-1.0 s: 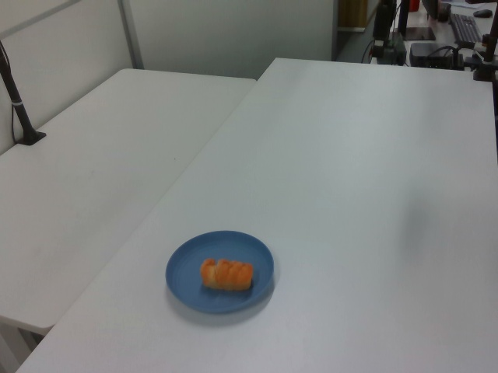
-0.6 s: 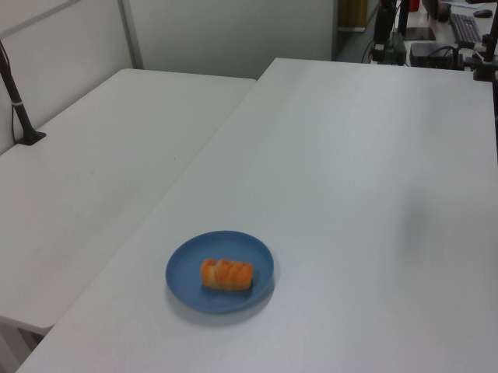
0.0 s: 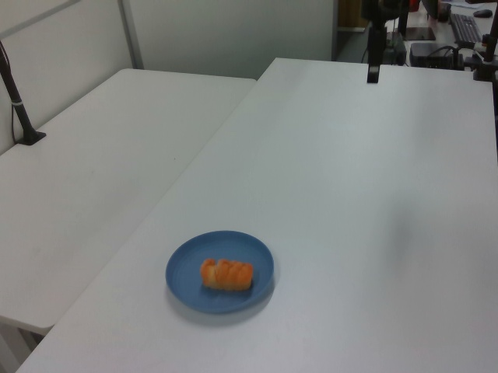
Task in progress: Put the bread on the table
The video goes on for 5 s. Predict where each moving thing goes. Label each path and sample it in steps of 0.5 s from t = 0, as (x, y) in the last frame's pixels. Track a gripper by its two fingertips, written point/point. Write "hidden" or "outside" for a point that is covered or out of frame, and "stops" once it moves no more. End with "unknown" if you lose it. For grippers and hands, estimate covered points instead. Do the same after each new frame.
golden bread roll: (227, 275) (227, 275) (227, 275) (227, 275) (227, 275) (227, 274) (222, 266) (213, 248) (214, 170) (248, 126) (271, 113)
gripper: (373, 70)/(371, 84) (322, 126)/(322, 143) (265, 179)/(259, 200) (237, 225)/(232, 251) (238, 247)/(235, 276) (238, 255)/(237, 282) (235, 264)/(235, 277) (225, 242)/(224, 253) (222, 174)/(218, 182) (259, 121)/(254, 127) (286, 104)/(283, 111)

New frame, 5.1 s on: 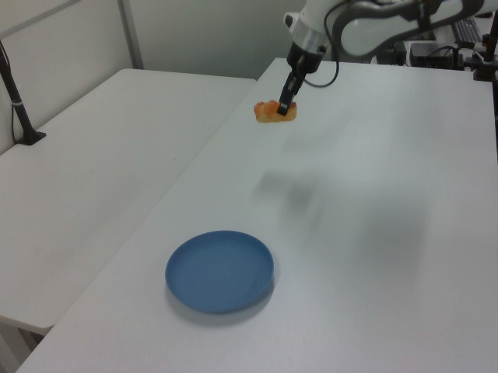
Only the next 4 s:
golden bread roll: (275, 111) (275, 134) (276, 147) (278, 152) stops
gripper: (285, 108)/(281, 114) (285, 131)/(281, 137) (285, 147)/(281, 153) (288, 145)/(282, 156) (293, 127)/(282, 143) (340, 72)/(328, 86) (397, 39)/(381, 50) (400, 43)/(387, 55) (376, 49)/(369, 62)

